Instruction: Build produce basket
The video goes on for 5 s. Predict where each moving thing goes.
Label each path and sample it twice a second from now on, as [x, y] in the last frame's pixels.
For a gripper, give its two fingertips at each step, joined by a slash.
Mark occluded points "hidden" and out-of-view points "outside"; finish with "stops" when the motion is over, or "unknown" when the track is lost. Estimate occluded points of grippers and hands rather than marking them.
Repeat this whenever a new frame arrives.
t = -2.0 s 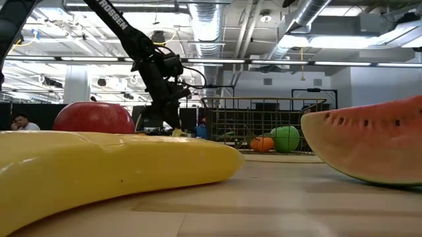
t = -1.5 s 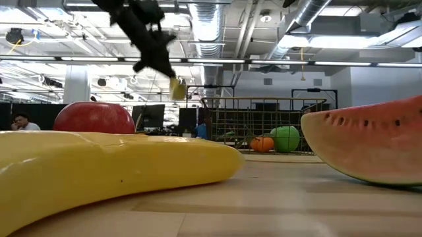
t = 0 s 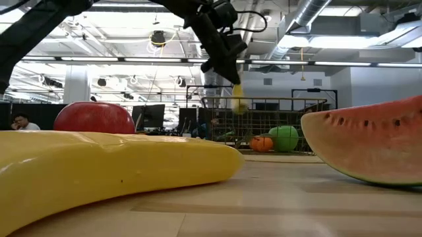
small peeled banana: [239, 100] [229, 103] [224, 110] [227, 116] [225, 125] [218, 132] stops
robot's left gripper: [238, 83]/[238, 83] [231, 80]/[232, 80] [228, 88]/[228, 88] [229, 93]/[230, 93] [225, 100]/[226, 100] [224, 87]/[229, 92] [177, 52]/[182, 54] [123, 95]/[121, 92] [116, 122]/[109, 122] [120, 124]/[106, 124] [121, 134]/[108, 135]

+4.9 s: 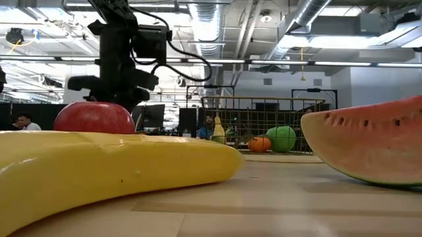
tangerine cluster with leaves: [134, 143] [134, 143] [146, 140] [153, 140] [156, 142] [156, 142] [156, 142] [155, 142] [154, 142] [154, 142] [164, 142]
robot's left gripper: [121, 134]/[108, 135] [118, 147]/[105, 148] [140, 131]/[140, 131] [159, 89]/[159, 89] [164, 108]/[162, 108] [155, 138]/[147, 141] [157, 138]/[151, 140] [163, 112]/[165, 112] [147, 128]/[155, 129] [149, 138]/[159, 139] [160, 143]/[171, 142]

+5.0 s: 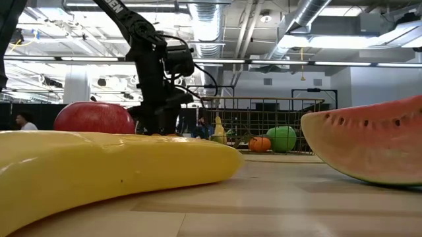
tangerine cluster with leaves: [164, 142] [165, 141] [170, 140] [173, 84] [198, 49] [220, 83] [242, 117] [235, 141] stops
robot's left gripper: [160, 143]/[171, 142] [165, 142]/[165, 142] [166, 136]/[166, 136] [171, 73]/[171, 73] [198, 37]/[198, 37] [242, 68]/[242, 68] [240, 103]/[240, 103] [237, 111]/[237, 111] [228, 67]/[228, 67] [175, 33]/[175, 33] [117, 46]/[117, 46]

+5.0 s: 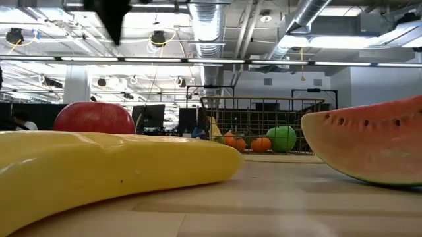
red apple: [94, 134] [94, 134] [94, 134] [94, 134] [94, 134] [94, 134] [94, 134] [93, 134] [88, 132] [104, 122] [174, 78]
robot's left gripper: [117, 46]/[117, 46] [98, 67]/[97, 63] [104, 73]/[97, 63] [98, 90]/[88, 80] [93, 89]/[83, 79] [101, 98]/[91, 91] [104, 97]/[94, 89] [100, 110]/[89, 104] [85, 113]/[84, 113] [100, 107]/[100, 107] [181, 52]/[181, 52]

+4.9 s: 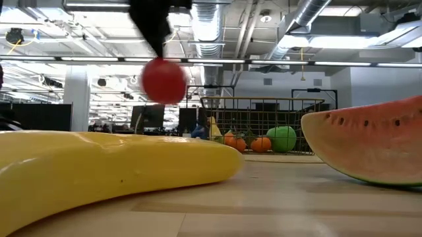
red apple: [164, 82] [218, 62] [234, 126] [234, 126] [234, 127] [239, 134] stops
robot's left gripper: [163, 64]/[163, 64] [213, 33]/[213, 33] [236, 61]/[236, 61] [227, 78]/[227, 78] [220, 114]/[220, 114] [228, 117]/[228, 117] [236, 87]/[236, 87] [173, 65]/[173, 65] [118, 46]/[118, 46] [92, 44]/[92, 44] [87, 39]/[87, 39]

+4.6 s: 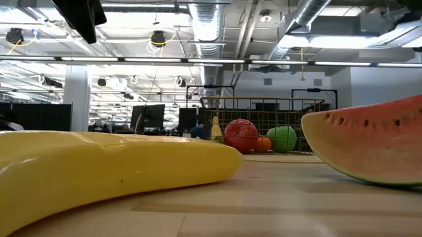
watermelon slice: [390, 141] [392, 141] [394, 141] [358, 65] [305, 38] [281, 57] [278, 94] [283, 118] [286, 127] [286, 130] [285, 134]
robot's left gripper: [92, 41]/[92, 41] [88, 39]/[88, 39] [90, 39]/[90, 39] [92, 39]/[92, 39] [99, 36]/[99, 36] [117, 46]/[117, 46] [122, 50]/[122, 50] [121, 50]/[121, 50] [121, 50]/[121, 50] [121, 50]/[121, 50] [124, 46]/[124, 46]
robot's right gripper: [412, 2]/[418, 14] outside [415, 163]/[419, 159] [358, 104]/[364, 109] [282, 25]/[289, 29] [260, 78]/[264, 80] [269, 120]/[272, 121] [285, 126]/[288, 126] [289, 133]/[292, 133] [284, 127]/[291, 127] [253, 65]/[263, 73]

